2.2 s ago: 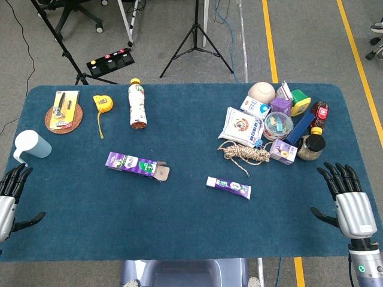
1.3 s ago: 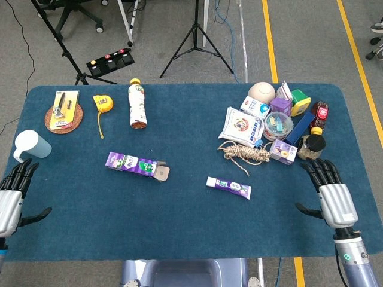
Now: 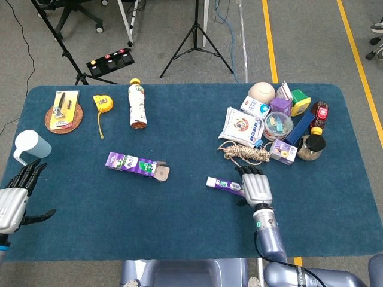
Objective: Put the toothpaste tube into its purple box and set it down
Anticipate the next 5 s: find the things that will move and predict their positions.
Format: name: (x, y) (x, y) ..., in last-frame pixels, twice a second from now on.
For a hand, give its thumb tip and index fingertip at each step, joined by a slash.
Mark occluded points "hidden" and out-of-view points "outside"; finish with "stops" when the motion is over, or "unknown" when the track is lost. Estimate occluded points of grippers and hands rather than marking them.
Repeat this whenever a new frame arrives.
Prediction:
purple toothpaste tube: (229, 188) (229, 188) (229, 188) (229, 188) (232, 183) (239, 182) (246, 181) (250, 178) (252, 179) (251, 180) (245, 179)
purple toothpaste box: (137, 166) (137, 166) (137, 166) (137, 166) (137, 166) (137, 166) (137, 166) (137, 166) (136, 168) (139, 169) (149, 168)
left robot hand: (56, 210)/(47, 164) (56, 210)/(47, 163) (57, 209)/(49, 163) (57, 209)/(49, 163) (61, 206)/(57, 160) (78, 195)/(85, 153) (103, 182)/(124, 149) (117, 177)/(141, 148) (121, 177)/(141, 153) (125, 177)/(140, 157) (134, 177)/(148, 156)
right robot hand: (238, 204)/(236, 167) (234, 200)/(233, 171) (230, 197)/(230, 175) (228, 194)/(229, 178) (231, 191)/(231, 176) (240, 190)/(237, 173) (247, 189)/(243, 170) (251, 187)/(247, 167) (253, 187)/(249, 167) (253, 187)/(248, 167) (248, 188)/(243, 167)

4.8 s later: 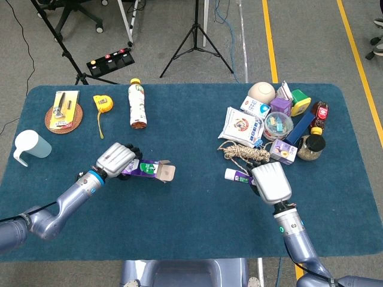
purple toothpaste tube: (250, 180) (239, 179) (230, 180) (228, 184) (225, 187) (225, 187) (227, 187) (228, 188) (227, 188) (225, 186) (223, 182)
purple toothpaste box: (142, 168) (159, 167) (179, 176) (184, 175) (185, 175) (185, 176) (187, 177) (190, 179) (192, 180) (194, 181) (196, 182)
left robot hand: (127, 178)/(141, 156) (144, 177)/(159, 155) (164, 184)/(180, 162) (168, 182)/(184, 161) (170, 182)/(186, 161) (170, 183)/(187, 161) (172, 184)/(188, 162) (175, 186)/(191, 163) (177, 187)/(193, 165) (180, 188)/(195, 166) (184, 192)/(199, 167)
right robot hand: (252, 188)/(247, 167) (241, 187)/(236, 166) (233, 188)/(227, 166) (230, 190)/(224, 169) (227, 193)/(221, 172) (226, 193)/(219, 174) (223, 193)/(217, 175) (219, 194)/(215, 176) (217, 195)/(212, 177) (216, 195)/(210, 175) (213, 194)/(203, 170)

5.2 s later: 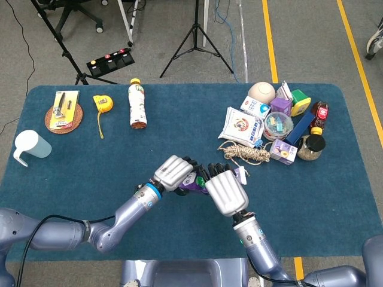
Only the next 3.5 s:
purple toothpaste tube: (222, 181) (212, 178) (195, 172) hidden hidden hidden hidden hidden
purple toothpaste box: (197, 182) (199, 177) (191, 168) (166, 161) (161, 161) (162, 164) stops
left robot hand: (186, 193)/(200, 168) (193, 188)/(199, 162) (185, 180)/(191, 158) (158, 170)/(168, 148) (147, 168)/(159, 138) (130, 173)/(140, 133) (72, 194)/(64, 149) (40, 219)/(25, 175)
right robot hand: (212, 194)/(200, 169) (218, 181)/(205, 146) (249, 159)/(240, 119) (292, 156)/(288, 114) (298, 164)/(294, 125) (301, 174)/(299, 136) (305, 193)/(309, 151) (310, 202)/(315, 161)

